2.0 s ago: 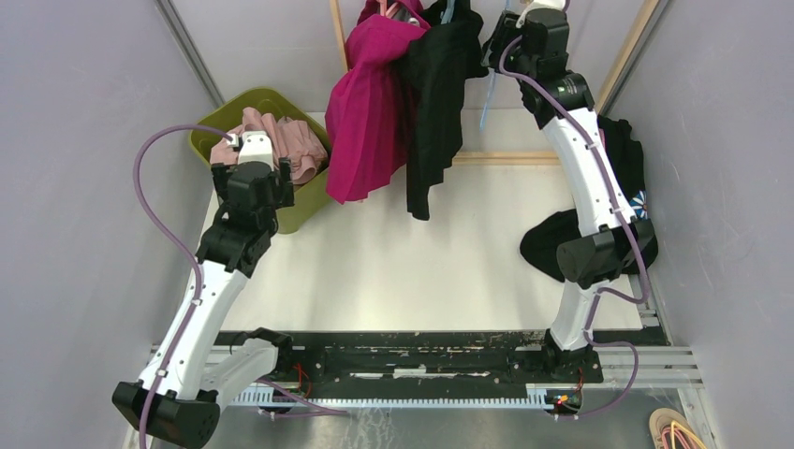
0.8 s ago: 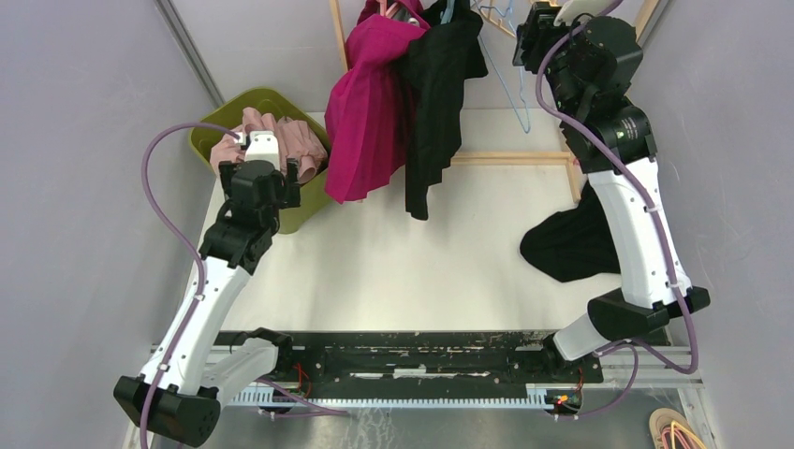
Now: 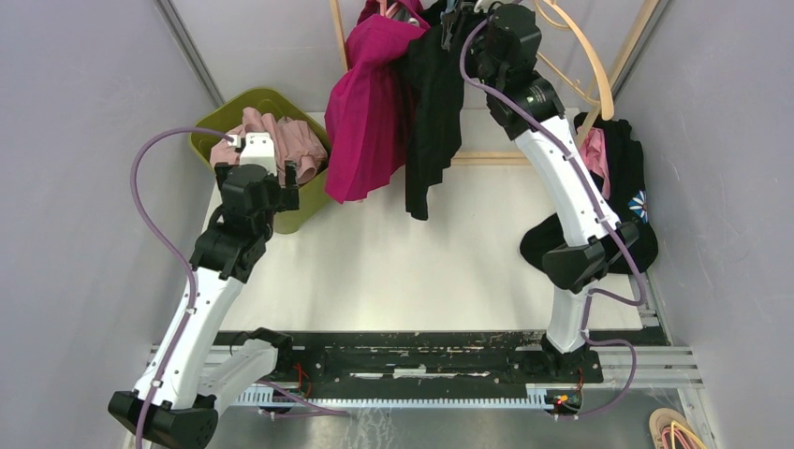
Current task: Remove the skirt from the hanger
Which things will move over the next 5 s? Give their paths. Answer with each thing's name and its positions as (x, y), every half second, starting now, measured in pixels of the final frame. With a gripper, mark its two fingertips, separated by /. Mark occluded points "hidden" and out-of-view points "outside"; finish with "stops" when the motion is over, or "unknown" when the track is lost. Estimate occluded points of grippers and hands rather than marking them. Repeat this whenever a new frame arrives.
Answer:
black pleated skirt: (435, 94) (438, 90) (446, 87) (456, 87) (470, 87) (494, 92) (477, 89) (486, 89) (486, 88) (489, 84) (495, 78)
grey-blue plastic hanger: (448, 15) (446, 19) (446, 24) (459, 18) (476, 12) hidden hidden hidden hidden hidden hidden
light blue wire hanger: hidden hidden hidden hidden hidden hidden (503, 62) (509, 62) hidden hidden (517, 50)
wooden hanger: (574, 52) (566, 55) (561, 57) (556, 57) (554, 57) (547, 54) (541, 52) (536, 55) (540, 55) stops
robot's left gripper: (243, 185)/(285, 182) (237, 190)/(280, 187) (234, 191)/(277, 188) (226, 199)/(270, 194) (220, 205)/(265, 200) (223, 204)/(267, 199) (216, 209)/(261, 204) (212, 214)/(257, 208) (215, 212)/(260, 206) (221, 212)/(265, 207) (233, 209)/(275, 206)
robot's right gripper: (445, 15)/(460, 15) (432, 12)/(447, 13) (438, 34)/(454, 35) (457, 27)/(468, 27) (480, 28)/(484, 28) (497, 27)/(512, 29) (498, 31)/(501, 31) (494, 30)/(497, 30) (490, 22)/(494, 22) (481, 17)/(485, 16) (486, 6)/(490, 5)

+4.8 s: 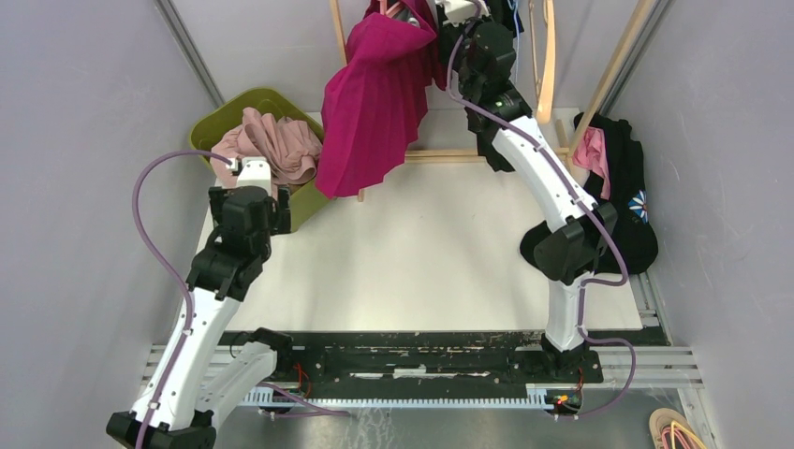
black pleated skirt: (494, 79) (496, 74) (499, 74) (491, 77) (486, 91) (500, 158) (499, 208) (494, 221) (493, 222) (492, 223) (486, 223)
grey-blue plastic hanger: hidden hidden (476, 6) (472, 12) (464, 29) (488, 74) (475, 135) (468, 151) (467, 152) (467, 154) (467, 161)
wooden hanger: (543, 55) (547, 55) (534, 55) (540, 55) (547, 55) (555, 54) (559, 49) (561, 41) (553, 35) (554, 35) (560, 42)
robot's left gripper: (231, 211)/(273, 208) (238, 205)/(280, 202) (243, 203)/(284, 202) (247, 202)/(289, 201) (252, 193)/(292, 194) (283, 140)/(322, 147) (344, 101)/(380, 119) (389, 120)/(422, 143) (388, 135)/(422, 157) (400, 146)/(411, 153) (390, 117)/(400, 122)
robot's right gripper: (481, 9)/(485, 8) (488, 5)/(491, 4) (476, 3)/(479, 2) (474, 12)/(476, 10) (479, 54)/(482, 51) (513, 103)/(518, 101) (488, 154)/(491, 152) (486, 165)/(489, 163) (485, 163)/(488, 161) (489, 170)/(493, 168) (486, 175)/(489, 173)

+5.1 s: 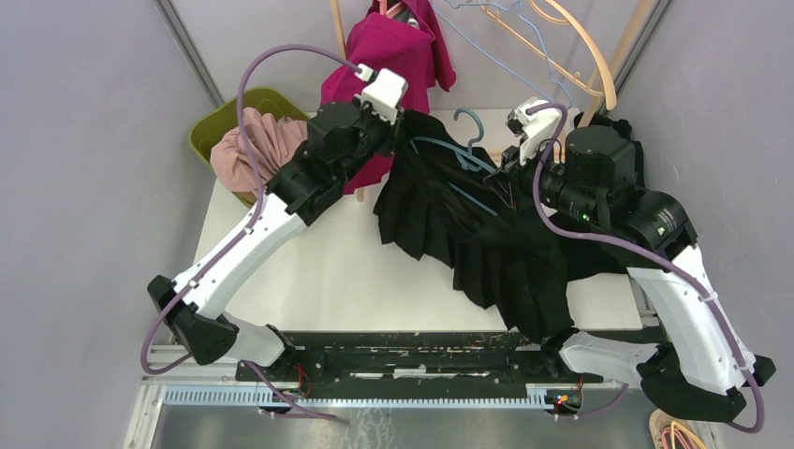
black pleated skirt: (481, 223) (496, 231) (492, 232) (483, 228) (480, 226) (475, 223) (450, 206) (451, 209) (452, 210) (455, 207) (455, 201)
grey-blue plastic hanger: (466, 164) (474, 158) (467, 155) (458, 143) (449, 124) (435, 102) (415, 82) (411, 78) (406, 73) (398, 64) (395, 54)
magenta pleated skirt: (380, 94) (380, 94) (380, 94) (381, 91) (382, 86) (381, 84) (377, 84) (374, 84) (371, 85) stops
robot's left gripper: (392, 112)/(401, 117) (399, 124)/(407, 129) (393, 141)/(401, 146) (371, 138)/(379, 142) (351, 133)/(386, 151) (351, 119)/(387, 138) (383, 135)/(408, 162) (415, 139)/(433, 164) (445, 159)/(456, 183) (464, 183)/(464, 183) (472, 175)/(472, 175)
robot's right gripper: (486, 177)/(490, 175) (498, 176)/(501, 173) (496, 171)/(499, 169) (477, 153)/(480, 151) (480, 133)/(483, 131) (466, 120)/(470, 118) (445, 97)/(449, 95) (442, 95)/(445, 93) (441, 92)/(444, 90) (431, 88)/(435, 86) (424, 67)/(428, 66)

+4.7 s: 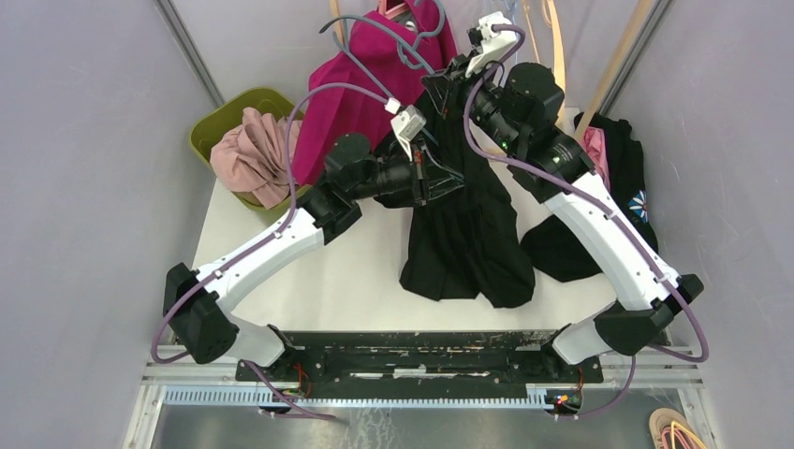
black pleated skirt: (457, 206) (454, 196) (443, 192) (429, 192) (416, 188) (423, 193) (434, 236) (395, 221) (329, 152) (278, 102) (241, 111)
grey-blue plastic hanger: (395, 60) (395, 49) (392, 54) (381, 50) (381, 39) (414, 36) (466, 21) (474, 65) (486, 92) (484, 101) (477, 107)
magenta pleated skirt: (368, 87) (364, 85) (364, 83) (356, 85) (350, 88) (363, 90) (376, 94) (384, 77) (393, 75) (397, 84) (382, 90)
robot's left gripper: (471, 182)/(471, 182) (466, 171)/(466, 171) (460, 179)/(460, 179) (432, 186)/(432, 186) (440, 181)/(440, 181) (467, 257)/(467, 257) (442, 254)/(442, 254) (386, 116)/(386, 116) (305, 37)/(305, 37) outside outside
robot's right gripper: (424, 76)/(428, 75) (423, 62)/(427, 60) (419, 71)/(422, 69) (410, 73)/(413, 72) (388, 46)/(392, 44) outside outside (492, 70)/(495, 70) (510, 96)/(513, 96) (506, 110)/(509, 109) (496, 113)/(499, 112)

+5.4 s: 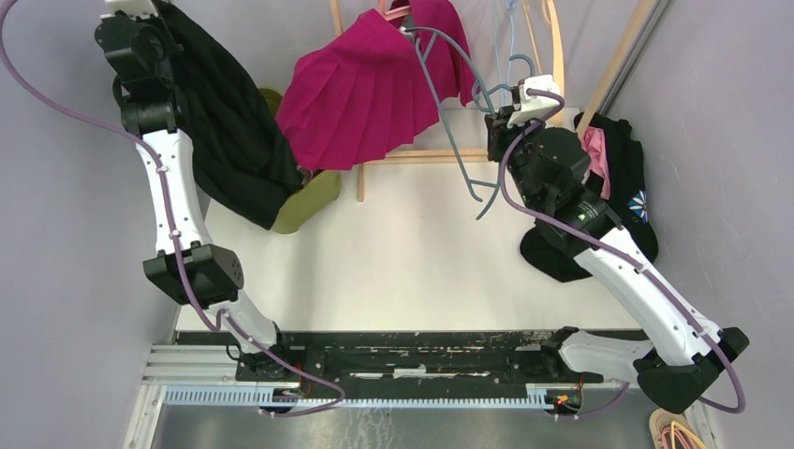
black pleated skirt: (226, 124) (258, 152) (254, 161) (251, 155) (254, 156) (246, 156) stops
grey-blue plastic hanger: (466, 112) (466, 114) (464, 120) (468, 120) (481, 110) (481, 88) (461, 37) (459, 19) (472, 19) (475, 22) (479, 25)
robot's left gripper: (151, 14)/(151, 14) (273, 105)/(273, 105) (253, 137)/(253, 137) (250, 158)/(253, 157) (252, 133)/(286, 125) (248, 113)/(288, 108) (276, 124)/(314, 124) (287, 129)/(324, 131) (284, 134)/(322, 135) (279, 136)/(318, 136) (271, 140)/(311, 139)
robot's right gripper: (489, 115)/(491, 114) (485, 117)/(488, 116) (481, 122)/(483, 121) (488, 122)/(490, 122) (508, 111)/(511, 111) (499, 88)/(501, 88) (482, 44)/(484, 43) (461, 30)/(463, 29) (477, 4)/(479, 3) (477, 2)/(479, 2) (483, 6)/(485, 5)

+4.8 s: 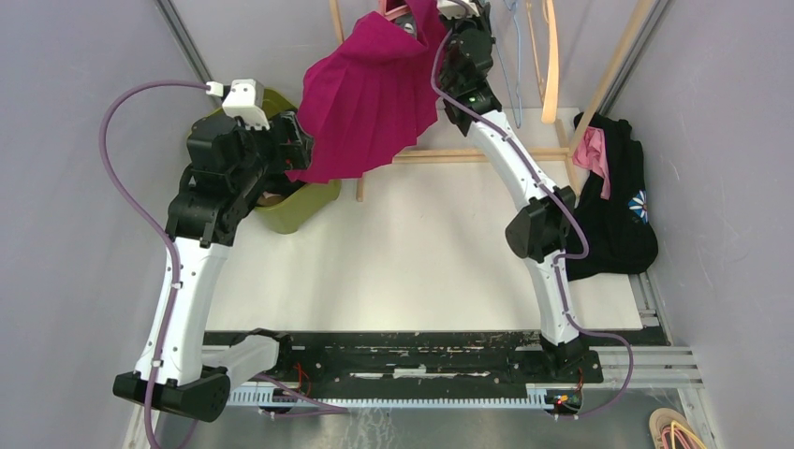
grey-blue plastic hanger: (476, 25) (481, 26) (481, 31) (481, 33) stops
robot's left gripper: (272, 139)/(312, 138) (275, 140)/(315, 140) (279, 142)/(319, 143) (276, 147)/(316, 148) (277, 158)/(317, 159) (258, 95)/(302, 93) (274, 83)/(316, 81) (325, 110)/(359, 120) (358, 144)/(381, 159) (344, 128)/(370, 148) (344, 63)/(378, 79)
robot's right gripper: (482, 3)/(484, 3) (483, 11)/(486, 11) (472, 24)/(491, 16) (467, 23)/(505, 7) outside (413, 54)/(431, 49) (407, 70)/(423, 67) (407, 69)/(424, 65) (405, 46)/(422, 43) (393, 50)/(410, 48) (407, 74)/(424, 69)

